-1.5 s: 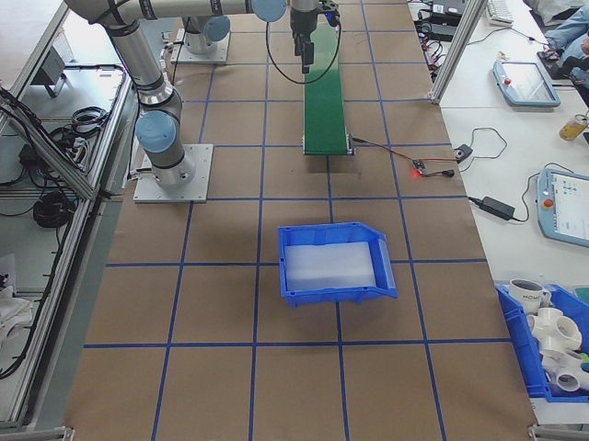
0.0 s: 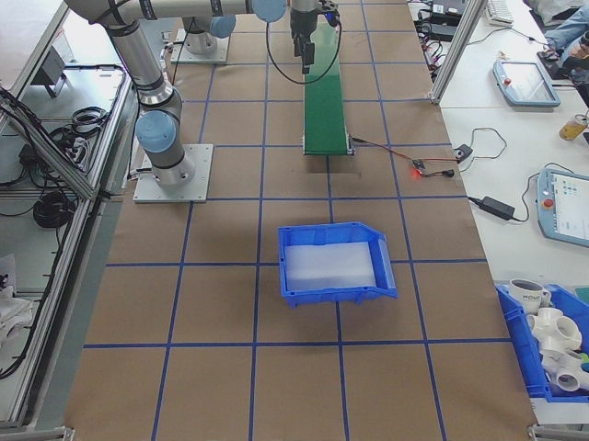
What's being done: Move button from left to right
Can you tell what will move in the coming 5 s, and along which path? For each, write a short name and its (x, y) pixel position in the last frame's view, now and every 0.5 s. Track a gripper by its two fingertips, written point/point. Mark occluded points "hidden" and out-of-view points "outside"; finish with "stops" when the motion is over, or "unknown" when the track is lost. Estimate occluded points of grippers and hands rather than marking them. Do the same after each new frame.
robot's left gripper: outside outside outside outside outside outside (317, 12)/(317, 12) (320, 20)/(320, 21) (319, 14)/(320, 23) (313, 9)/(314, 18) outside

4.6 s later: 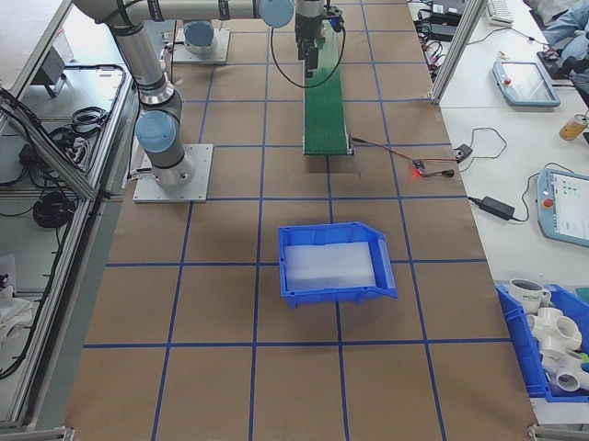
robot's left gripper: (308, 3)/(309, 13) outside outside outside outside outside stops
robot's right gripper: (303, 61)/(310, 78) (310, 59)/(314, 77) (318, 64)/(315, 83) (326, 71)/(315, 88) (328, 82)/(312, 95) (333, 84)/(318, 97) (333, 88)/(317, 100) (332, 89)/(317, 101) (327, 98)/(323, 102) (327, 110)/(327, 110) (337, 123)/(337, 123)

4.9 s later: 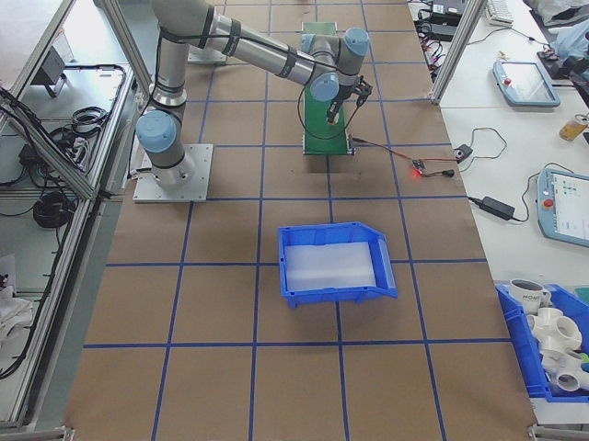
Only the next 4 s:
small red and white push button: (331, 119) (336, 150) (339, 184) (339, 227) (340, 266) (350, 257) (355, 252) stops
robot's right gripper: (334, 119)/(334, 119) (343, 143)/(343, 143) (335, 186)/(335, 186) (337, 250)/(338, 252) (329, 253)/(342, 279) (327, 239)/(341, 265) (318, 170)/(327, 197) (323, 80)/(329, 102) (315, 43)/(318, 61)

